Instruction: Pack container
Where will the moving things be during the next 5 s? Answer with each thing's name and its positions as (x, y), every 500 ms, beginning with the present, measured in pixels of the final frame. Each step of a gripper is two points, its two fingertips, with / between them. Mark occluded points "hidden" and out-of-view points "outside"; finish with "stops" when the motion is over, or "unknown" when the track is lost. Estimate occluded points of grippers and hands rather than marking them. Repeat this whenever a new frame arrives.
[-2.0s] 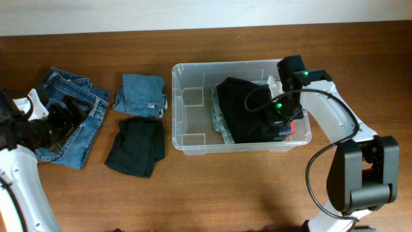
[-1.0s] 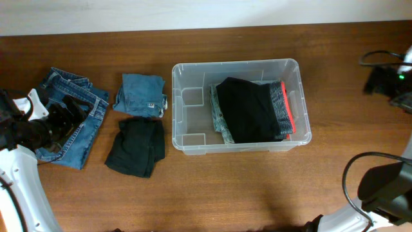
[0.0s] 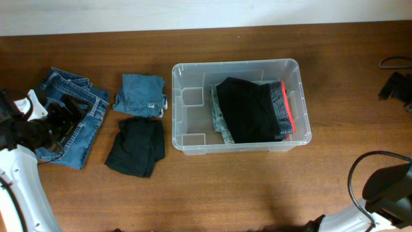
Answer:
small black folded garment: (136, 147) (136, 147) (136, 147) (136, 147) (137, 147) (137, 146) (136, 140) (135, 133) (150, 106) (191, 108) (203, 116)
robot's left gripper: (73, 130)/(90, 104) (71, 139)/(93, 114) (113, 115)/(146, 107) (121, 125)/(153, 120) (125, 137)/(155, 133) (128, 139)/(157, 135) (140, 139)/(141, 139) (134, 129)/(138, 128) (151, 92)/(156, 91) (192, 92)/(197, 92) (205, 101)/(210, 101)

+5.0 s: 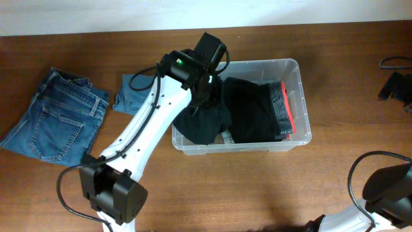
small black folded garment: (203, 116) (201, 120) (200, 123) (198, 123) stops
robot's left gripper: (205, 101)/(210, 101) (203, 111)/(208, 111) (198, 118)/(202, 118) (185, 121)/(212, 120) (184, 113)/(213, 112) (196, 111)/(201, 111) (184, 118)/(211, 118) (186, 119)/(215, 119) (194, 110)/(212, 110) (196, 119)/(201, 118) (200, 105)/(207, 105)

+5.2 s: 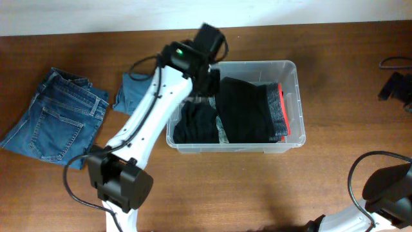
small blue folded garment: (141, 96) (141, 96) (141, 96) (141, 97) (141, 97) (141, 98) (139, 90) (158, 78) (194, 76) (218, 80) (216, 91)
robot's left gripper: (201, 88)/(208, 88) (148, 74)/(156, 72) (117, 72)/(149, 63) (125, 80)/(155, 77) (129, 97)/(157, 95) (138, 100)/(148, 99) (139, 94)/(141, 94) (149, 59)/(152, 59) (199, 67)/(202, 67) (224, 78)/(228, 79) (197, 101)/(201, 101)

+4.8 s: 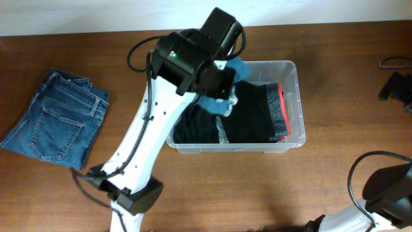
small blue folded garment: (222, 87) (206, 98) (200, 87) (198, 83) (200, 90) (199, 92) stops
robot's left gripper: (215, 88)/(219, 89) (199, 96)/(203, 96) (189, 78)/(193, 77) (197, 86)/(200, 85) (199, 88)/(202, 88) (190, 95)/(208, 94) (182, 88)/(205, 85) (190, 80)/(195, 79) (193, 87)/(196, 87) (194, 85)/(197, 84) (132, 59)/(140, 57)

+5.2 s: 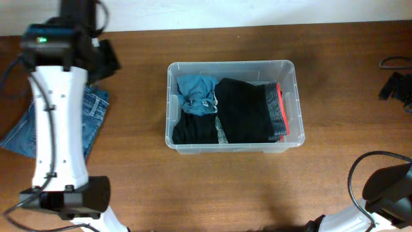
robot's left gripper: (101, 73)/(109, 69) (45, 103)/(52, 96) (43, 130)/(49, 120) (51, 155)/(56, 141) (64, 164)/(69, 150) (64, 168)/(68, 154) (66, 162)/(69, 147) (67, 163)/(70, 148) (65, 168)/(62, 148) (63, 166)/(61, 143) (62, 160)/(63, 139)

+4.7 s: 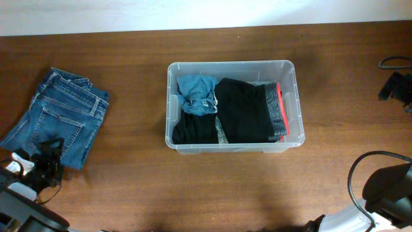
folded dark blue jeans: (59, 120) (59, 120) (59, 120) (59, 120) (62, 115) (65, 120) (64, 127) (67, 126) stops
robot's left gripper: (62, 162)/(62, 139) (63, 160)/(64, 145) (63, 160)/(64, 147) (63, 160)/(64, 143) (70, 149)/(70, 149) (74, 153)/(75, 152) (65, 150)/(66, 149) (86, 152)/(87, 150) (89, 162)/(93, 151) (77, 184)/(80, 155) (84, 173)/(84, 146)

